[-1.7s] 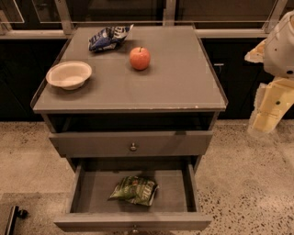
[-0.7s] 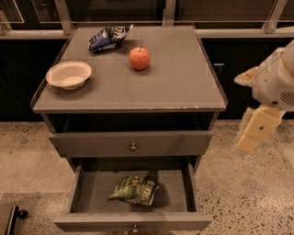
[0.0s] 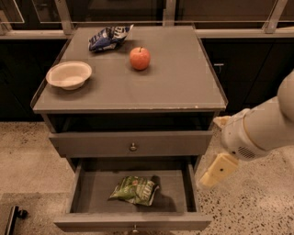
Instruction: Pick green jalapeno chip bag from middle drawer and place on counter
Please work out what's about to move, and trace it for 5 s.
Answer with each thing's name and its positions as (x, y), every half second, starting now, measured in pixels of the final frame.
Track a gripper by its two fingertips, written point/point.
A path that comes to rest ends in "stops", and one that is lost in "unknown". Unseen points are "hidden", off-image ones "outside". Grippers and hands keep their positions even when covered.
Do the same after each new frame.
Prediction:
robot gripper with yellow fingers: (201, 185)/(214, 120) (197, 182)/(213, 118) (186, 195)/(207, 134) (172, 210)/(197, 154) (162, 216)/(189, 166) (159, 218)/(187, 169) (153, 218)/(183, 178) (145, 214)/(176, 180) (140, 210)/(170, 178) (137, 209)/(165, 178) (133, 205)/(159, 176)

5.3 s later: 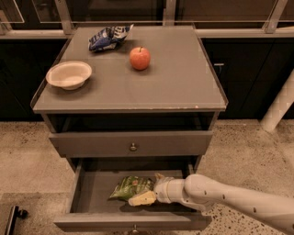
green jalapeno chip bag: (135, 190) (135, 190) (134, 190) (132, 191) (130, 191) (131, 189) (134, 181) (139, 182) (141, 190) (144, 197) (147, 199)
robot gripper with yellow fingers: (130, 202)/(156, 174) (125, 199)/(154, 175) (126, 195)/(153, 174) (130, 190)/(146, 177) (134, 184)/(137, 181) (136, 181)/(138, 179) (140, 174)/(142, 172) (144, 174)/(146, 172) (147, 180)/(148, 177) (149, 186)/(150, 183) (151, 187)/(152, 184)

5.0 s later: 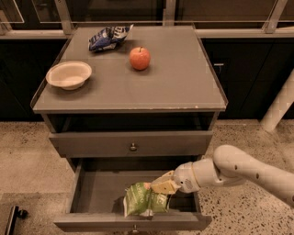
green jalapeno chip bag: (147, 199) (159, 193) (169, 185) (169, 183) (177, 167) (185, 142) (189, 115) (189, 95) (184, 80) (181, 76) (180, 74)
robot gripper with yellow fingers: (151, 187)/(152, 184) (161, 178)/(163, 175) (172, 168)/(173, 164) (172, 166)/(174, 163) (180, 150)/(181, 146) (188, 125)/(189, 121) (190, 96)/(192, 92) (189, 76)/(191, 73) (186, 64)/(187, 60) (183, 60)/(184, 56) (182, 58)/(184, 55)

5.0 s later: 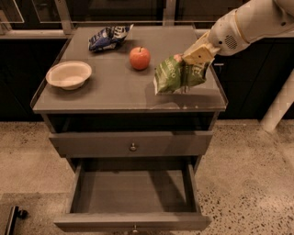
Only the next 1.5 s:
green jalapeno chip bag: (180, 74) (180, 74) (182, 81) (184, 88)
robot gripper with yellow fingers: (182, 58)/(184, 55) (182, 58)/(184, 55) (181, 64)/(186, 51) (180, 69)/(187, 48)

